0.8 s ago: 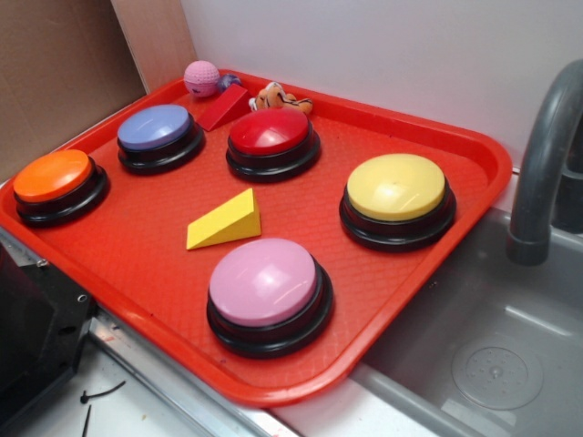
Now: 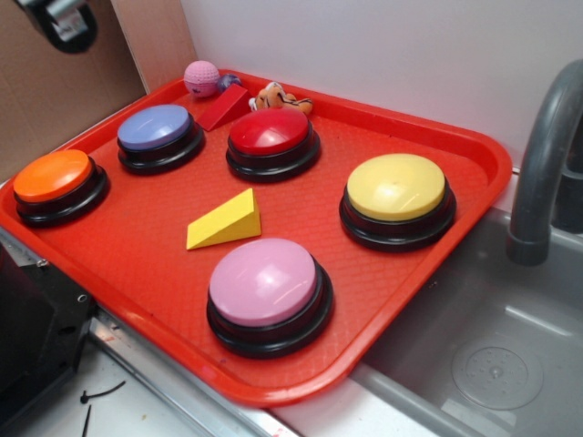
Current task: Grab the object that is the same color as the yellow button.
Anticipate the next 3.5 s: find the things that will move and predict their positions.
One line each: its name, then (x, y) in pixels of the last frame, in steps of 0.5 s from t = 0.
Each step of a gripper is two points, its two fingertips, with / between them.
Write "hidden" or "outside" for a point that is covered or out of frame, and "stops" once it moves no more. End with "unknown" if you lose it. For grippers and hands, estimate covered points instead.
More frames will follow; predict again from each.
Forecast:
yellow wedge block: (228, 222) (228, 222) (228, 222) (228, 222) (228, 222) (225, 221) (221, 219) (205, 198)
robot's right gripper: (52, 9)/(85, 32) (178, 91)/(192, 128) (221, 131)/(239, 171) (238, 163)/(252, 205) (244, 182)/(258, 225) (241, 193)/(256, 234) (244, 194)/(258, 223) (239, 191)/(256, 219)

